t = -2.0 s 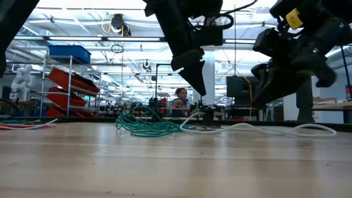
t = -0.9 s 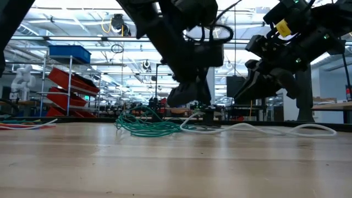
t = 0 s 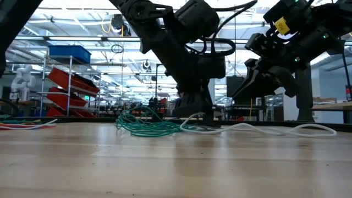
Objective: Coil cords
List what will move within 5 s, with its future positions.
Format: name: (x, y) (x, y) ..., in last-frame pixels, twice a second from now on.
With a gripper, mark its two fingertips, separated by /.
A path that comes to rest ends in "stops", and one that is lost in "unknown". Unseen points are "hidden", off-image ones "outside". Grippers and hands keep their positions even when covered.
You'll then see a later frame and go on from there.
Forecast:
black spool: (208, 119) (209, 117) (217, 88) (221, 42) (227, 31) (234, 18) (237, 7) (238, 9) (226, 47) (223, 62) (228, 63)
white cord: (256, 129) (257, 130) (260, 126) (262, 115) (262, 112) (263, 109) (262, 107) (261, 107) (253, 99) (252, 97) (259, 106)
robot's left gripper: (212, 105)/(211, 110) (213, 106)/(213, 107) (219, 75)/(219, 75) (218, 29)/(218, 29) (224, 15)/(224, 15) (228, 8)/(228, 8) outside outside (223, 34)/(223, 34) (222, 48)/(222, 48) (227, 47)/(227, 47)
robot's right gripper: (235, 99)/(234, 97) (235, 98)/(233, 96) (242, 99)/(239, 99) (237, 94)/(235, 93) (239, 81)/(238, 80) (239, 82)/(238, 80) (238, 86)/(238, 85) (239, 89)/(239, 89) (240, 66)/(240, 66) (242, 55)/(242, 55) (253, 70)/(253, 70)

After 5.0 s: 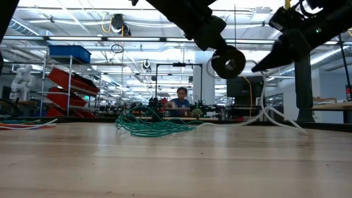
black spool: (228, 63) (243, 58) (253, 50) (254, 47) (252, 48) (251, 47) (251, 47) (244, 70) (243, 66) (246, 50) (253, 19)
white cord: (259, 106) (251, 112) (248, 113) (248, 112) (247, 112) (247, 112) (247, 112) (247, 118) (247, 118) (248, 114) (252, 106)
robot's left gripper: (227, 47)/(227, 47) (242, 42)/(242, 42) (250, 33)/(250, 33) (247, 32)/(247, 32) (247, 34)/(247, 34) (248, 33)/(248, 33) (243, 43)/(243, 43) (235, 56)/(235, 56) (234, 64)/(234, 64) (236, 36)/(236, 36) (242, 2)/(242, 2)
robot's right gripper: (253, 70)/(253, 70) (256, 68)/(255, 68) (255, 60)/(254, 61) (262, 75)/(261, 74) (259, 65)/(256, 65) (258, 60)/(256, 60) (256, 59)/(256, 59) (256, 58)/(256, 58) (250, 46)/(250, 46) (266, 78)/(265, 78) (257, 83)/(255, 83)

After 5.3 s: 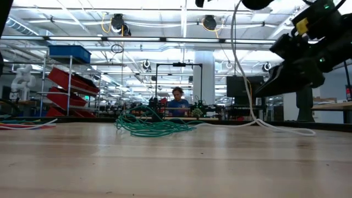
black spool: (257, 0) hidden (259, 0) hidden hidden hidden (211, 70) (215, 78) (219, 87) (213, 92) (214, 86)
white cord: (255, 101) (254, 97) (251, 99) (252, 97) (252, 100) (253, 103) (254, 105) (260, 101) (265, 98) (262, 87) (255, 75)
robot's left gripper: outside outside outside outside outside (223, 34)/(223, 34) (201, 64)/(201, 64) (215, 70)/(215, 70) (212, 77)/(212, 77) (207, 83)/(207, 83) (212, 75)/(212, 75)
robot's right gripper: (257, 95)/(255, 94) (248, 102)/(246, 101) (250, 106)/(247, 106) (247, 99)/(244, 100) (243, 107)/(243, 107) (247, 100)/(247, 100) (257, 86)/(257, 86) (265, 93)/(265, 93) (267, 80)/(267, 80) (262, 63)/(262, 63) (256, 46)/(256, 46)

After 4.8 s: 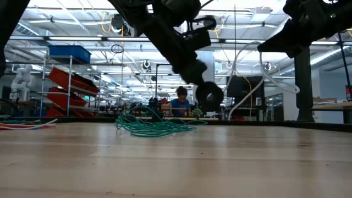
black spool: (210, 95) (221, 73) (228, 65) (231, 66) (232, 72) (233, 79) (233, 77) (232, 75) (235, 70) (241, 61) (243, 46)
white cord: (259, 77) (250, 71) (246, 85) (246, 95) (247, 103) (249, 111) (246, 103) (244, 96) (243, 93) (242, 94) (239, 91)
robot's left gripper: (205, 85)/(205, 85) (214, 65)/(214, 65) (222, 59)/(222, 59) (226, 48)/(226, 48) (232, 47)/(232, 47) (225, 71)/(225, 71) (214, 75)/(214, 75) (219, 76)/(219, 76) (229, 61)/(229, 61) (232, 53)/(232, 53) (234, 38)/(234, 38)
robot's right gripper: (259, 49)/(259, 49) (250, 41)/(250, 41) (241, 55)/(241, 55) (238, 75)/(238, 75) (242, 95)/(242, 95) (243, 91)/(243, 91) (238, 82)/(238, 82) (233, 72)/(233, 72) (230, 67)/(230, 68) (230, 79)/(230, 79) (232, 81)/(232, 81)

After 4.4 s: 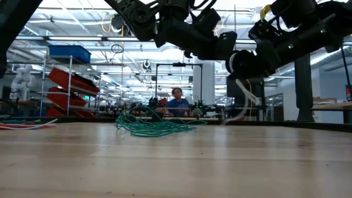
black spool: (240, 64) (243, 49) (245, 34) (247, 30) (248, 32) (238, 52) (231, 64) (225, 73) (223, 76) (226, 73) (228, 71)
white cord: (243, 95) (239, 92) (236, 89) (238, 89) (245, 92) (253, 92) (256, 103) (258, 115) (259, 120) stops
robot's left gripper: (232, 55)/(232, 55) (234, 39)/(234, 39) (237, 29)/(237, 29) (237, 23)/(237, 23) (239, 27)/(239, 27) (231, 42)/(231, 42) (217, 59)/(217, 59) (217, 67)/(217, 67) (218, 66)/(218, 66) (220, 64)/(220, 64) (222, 62)/(222, 62)
robot's right gripper: (230, 78)/(230, 78) (232, 82)/(232, 82) (232, 78)/(232, 78) (235, 74)/(235, 74) (243, 81)/(244, 80) (252, 82)/(253, 81) (246, 60)/(246, 60) (250, 76)/(250, 76) (250, 94)/(249, 94) (236, 105)/(236, 106) (226, 114)/(226, 115)

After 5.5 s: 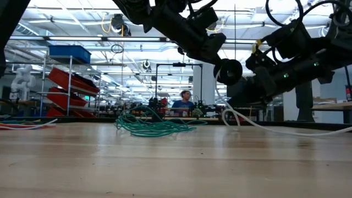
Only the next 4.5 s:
black spool: (228, 71) (228, 71) (228, 71) (232, 68) (235, 63) (237, 66) (237, 73) (229, 83) (220, 87) (217, 82)
white cord: (256, 119) (256, 119) (256, 118) (256, 117) (255, 116) (256, 117) (258, 119) (261, 121) (264, 117) (258, 113)
robot's left gripper: (222, 63)/(222, 63) (222, 62)/(222, 62) (222, 62)/(222, 62) (226, 58)/(226, 58) (229, 54)/(229, 54) (233, 49)/(233, 49) (229, 64)/(229, 64) (225, 71)/(225, 71) (211, 80)/(211, 80) (207, 74)/(207, 74)
robot's right gripper: (228, 104)/(228, 105) (228, 103)/(228, 105) (230, 95)/(230, 97) (229, 99)/(229, 101) (229, 104)/(229, 106) (227, 102)/(227, 102) (230, 105)/(230, 105) (232, 107)/(232, 107) (233, 94)/(233, 94) (233, 77)/(233, 77)

